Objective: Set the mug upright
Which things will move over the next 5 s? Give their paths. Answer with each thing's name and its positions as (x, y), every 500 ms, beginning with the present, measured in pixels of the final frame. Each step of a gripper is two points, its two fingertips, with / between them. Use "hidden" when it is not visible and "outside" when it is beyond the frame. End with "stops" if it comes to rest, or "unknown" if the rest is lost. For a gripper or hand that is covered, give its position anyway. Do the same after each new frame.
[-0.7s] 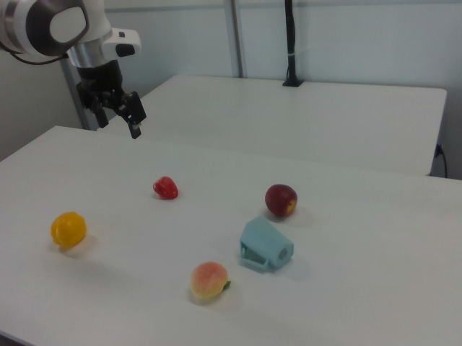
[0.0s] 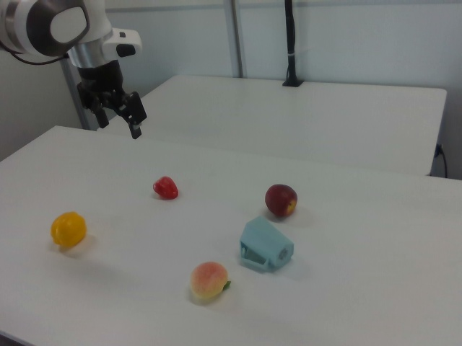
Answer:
light blue mug: (266, 244) (266, 244) (266, 244) (266, 244) (266, 244) (266, 244) (267, 246) (266, 246) (257, 240) (247, 233) (203, 207)
black robot gripper: (104, 125)/(136, 136) (112, 124)/(143, 134) (120, 123)/(149, 133) (146, 140)/(172, 147) (184, 172)/(208, 174) (222, 203)/(244, 202) (244, 226)/(266, 223) (257, 242)/(278, 239) (256, 238)/(270, 236) (255, 235)/(262, 233) (211, 210)/(218, 210)

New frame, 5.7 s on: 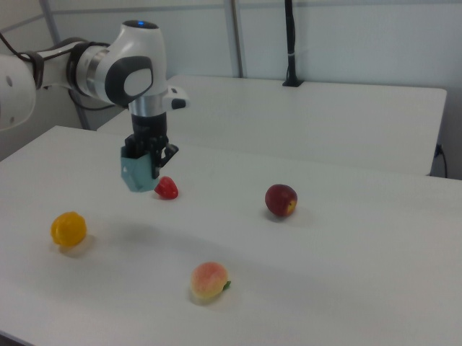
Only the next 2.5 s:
light blue mug: (140, 169) (135, 199) (139, 214) stops
black robot gripper: (147, 174)/(155, 177) (142, 203)/(150, 207) (147, 217)/(155, 221) (131, 193)/(145, 199) (106, 153)/(127, 162) (80, 114)/(109, 125)

